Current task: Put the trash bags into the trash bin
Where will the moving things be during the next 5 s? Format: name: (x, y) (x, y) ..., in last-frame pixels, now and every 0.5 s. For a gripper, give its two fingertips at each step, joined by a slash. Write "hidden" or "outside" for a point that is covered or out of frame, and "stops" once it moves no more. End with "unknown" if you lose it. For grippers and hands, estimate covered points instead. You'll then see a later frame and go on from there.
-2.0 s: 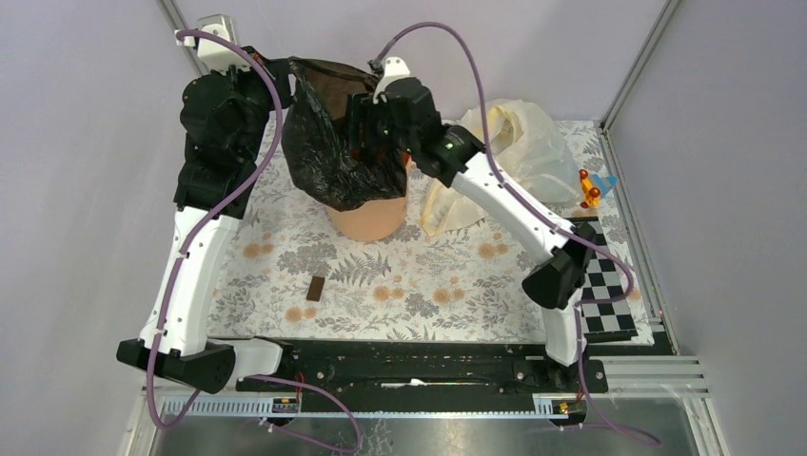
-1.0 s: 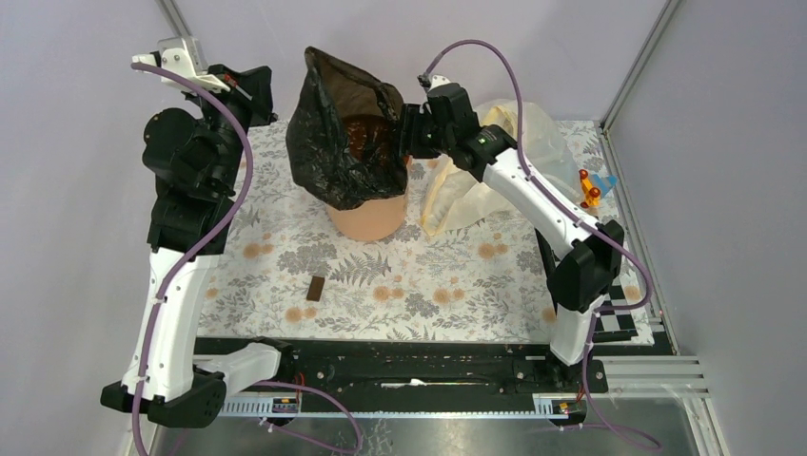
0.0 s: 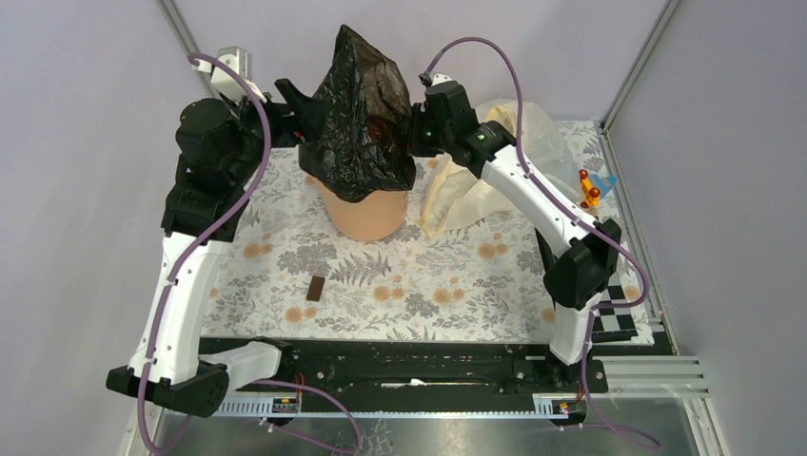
robot's left gripper: (293, 105)/(328, 101) (329, 96)/(357, 93) (324, 100)/(353, 94) (334, 87)/(334, 87) (308, 116)/(308, 116) (307, 125)/(307, 125) (309, 123)/(309, 123) (307, 123)/(307, 123) (315, 141)/(315, 141) (321, 158)/(321, 158) (295, 156)/(295, 156)
robot's right gripper: (403, 145)/(403, 145) (407, 142)/(407, 142) (409, 144)/(409, 144) (416, 145)/(416, 145) (426, 140)/(438, 140) (410, 153)/(437, 148) (348, 188)/(378, 156) (345, 179)/(356, 167) (362, 164)/(365, 161) (353, 181)/(368, 162) (354, 182)/(376, 158)

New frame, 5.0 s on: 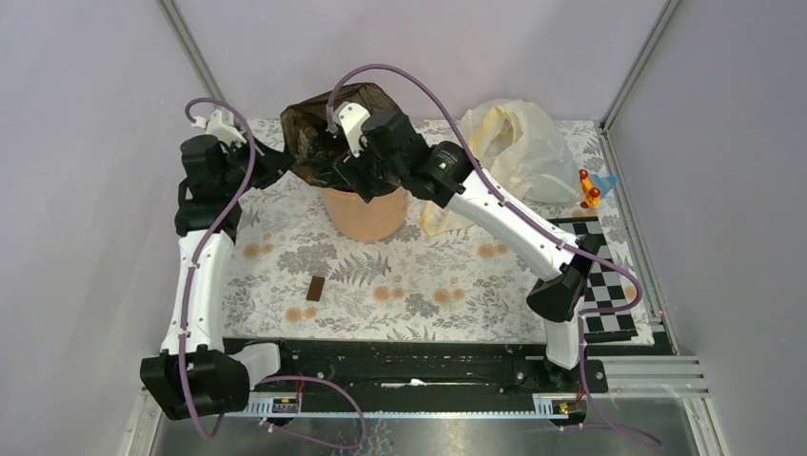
black trash bag: (349, 139) (354, 151) (359, 155) (376, 175) (410, 209) (411, 215) (410, 215) (410, 215) (409, 215) (404, 212) (401, 209)
orange trash bin: (363, 179) (363, 179) (365, 180) (379, 191) (415, 231) stops
robot's left gripper: (293, 157)/(293, 157) (302, 178)/(302, 178) (308, 185)/(308, 185) (329, 191)/(329, 191) (326, 221)/(341, 214) (276, 204)/(306, 193) (325, 175)/(357, 179) (360, 173)/(391, 190) (374, 187)/(379, 191) (370, 182)/(370, 182) (353, 154)/(353, 154)
robot's right gripper: (355, 183)/(376, 159) (394, 144)/(425, 137) (394, 155)/(412, 152) (429, 163)/(430, 162) (464, 198)/(466, 198) (443, 201)/(477, 192) (452, 188)/(491, 179) (450, 186)/(489, 176) (444, 179)/(477, 168) (419, 174)/(440, 157) (421, 152)/(435, 140)

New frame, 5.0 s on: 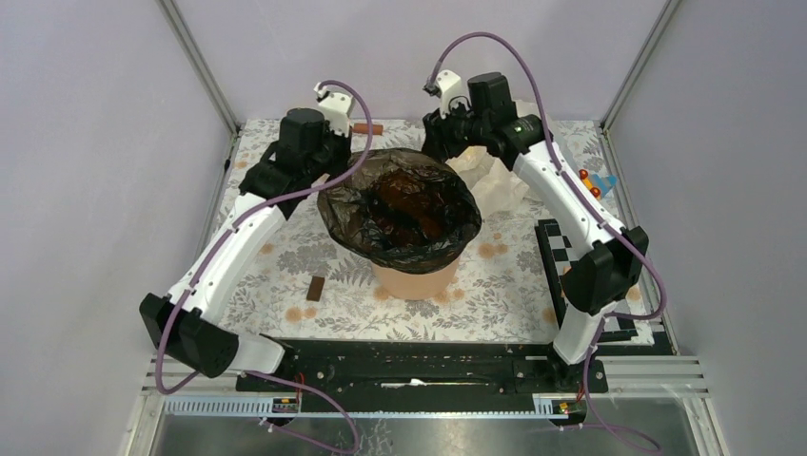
black trash bag: (401, 209) (403, 210) (403, 211) (402, 211) (401, 209) (403, 209) (406, 212) (411, 220) stops
robot's left gripper: (352, 153)/(352, 153) (370, 156)/(370, 156) (378, 160)/(378, 160) (350, 145)/(369, 144) (314, 177)/(338, 174) (316, 217)/(336, 211) (342, 218)/(342, 218) (356, 232)/(356, 232) (361, 238)/(361, 238) stops
robot's right gripper: (423, 151)/(434, 140) (426, 147)/(431, 143) (422, 155)/(434, 143) (424, 161)/(424, 161) (431, 157)/(431, 157) (431, 157)/(431, 157) (434, 148)/(434, 148) (441, 166)/(441, 166) (449, 175)/(455, 175) (498, 169)/(516, 174) (483, 237)/(494, 244)

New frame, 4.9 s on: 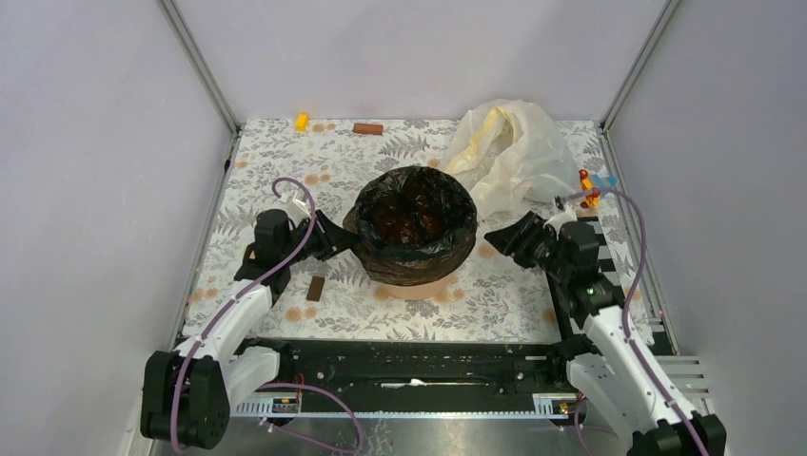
robot's right gripper: (486, 234)/(497, 241) (470, 246)/(473, 252) (463, 246)/(464, 247) (466, 253)/(466, 253) (467, 249)/(474, 254) (490, 200)/(490, 200) (407, 225)/(407, 225) (417, 246)/(417, 246) (416, 257)/(416, 257) (422, 264)/(422, 264) (428, 279)/(428, 279)

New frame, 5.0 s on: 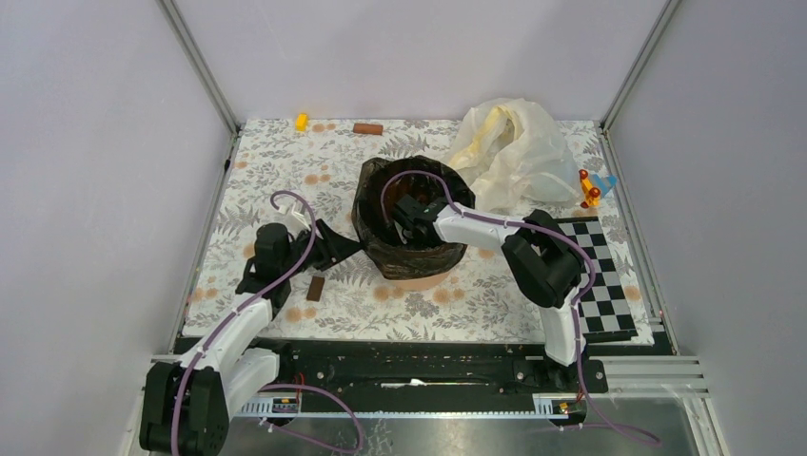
robot's left gripper: (354, 249)/(362, 244) (346, 233)/(355, 227) (345, 174)/(356, 166) (372, 159)/(377, 155) (377, 166)/(377, 166) (378, 168)/(378, 167) (376, 165)/(379, 163) (349, 161)/(364, 151) (359, 174)/(379, 176) (363, 190)/(365, 190) (367, 192)/(368, 192)
robot's right gripper: (428, 279)/(428, 279) (428, 278)/(428, 278) (427, 277)/(427, 277) (427, 277)/(427, 277) (425, 276)/(425, 276) (423, 271)/(423, 271) (421, 267)/(422, 266) (420, 271)/(422, 269) (420, 271)/(422, 270) (418, 268)/(421, 266) (409, 256)/(416, 254)

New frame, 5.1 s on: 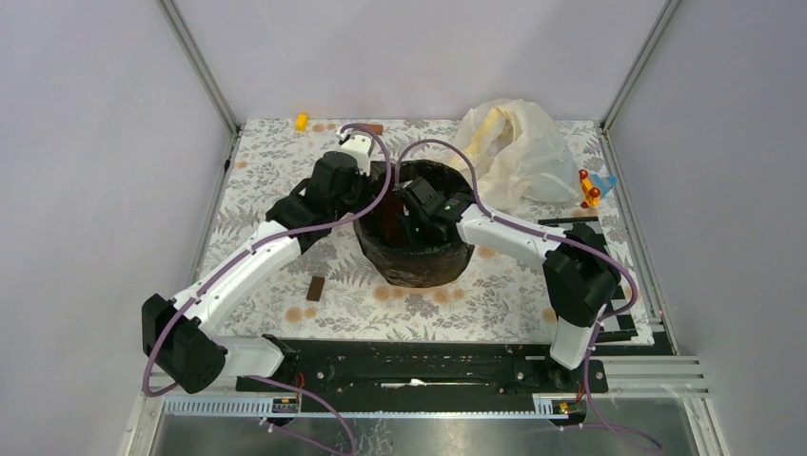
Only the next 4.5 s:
black trash bag: (415, 223) (412, 221) (409, 218) (371, 185) (359, 170) stops
orange trash bin: (415, 225) (413, 223) (411, 220) (376, 192) (364, 178) stops
robot's left gripper: (370, 192)/(371, 192) (376, 192)/(377, 193) (368, 186)/(368, 187) (307, 168)/(308, 168) (310, 155)/(343, 145) (274, 199)/(305, 181) (273, 225)/(301, 207) (273, 234)/(306, 225) (277, 226)/(310, 220) (283, 221)/(316, 218)
robot's right gripper: (408, 252)/(417, 249) (404, 251)/(416, 249) (404, 208)/(430, 203) (450, 183)/(491, 181) (504, 202)/(542, 208) (530, 207)/(568, 217) (532, 212)/(563, 216) (532, 233)/(563, 237) (533, 218)/(568, 224) (533, 220)/(567, 225)

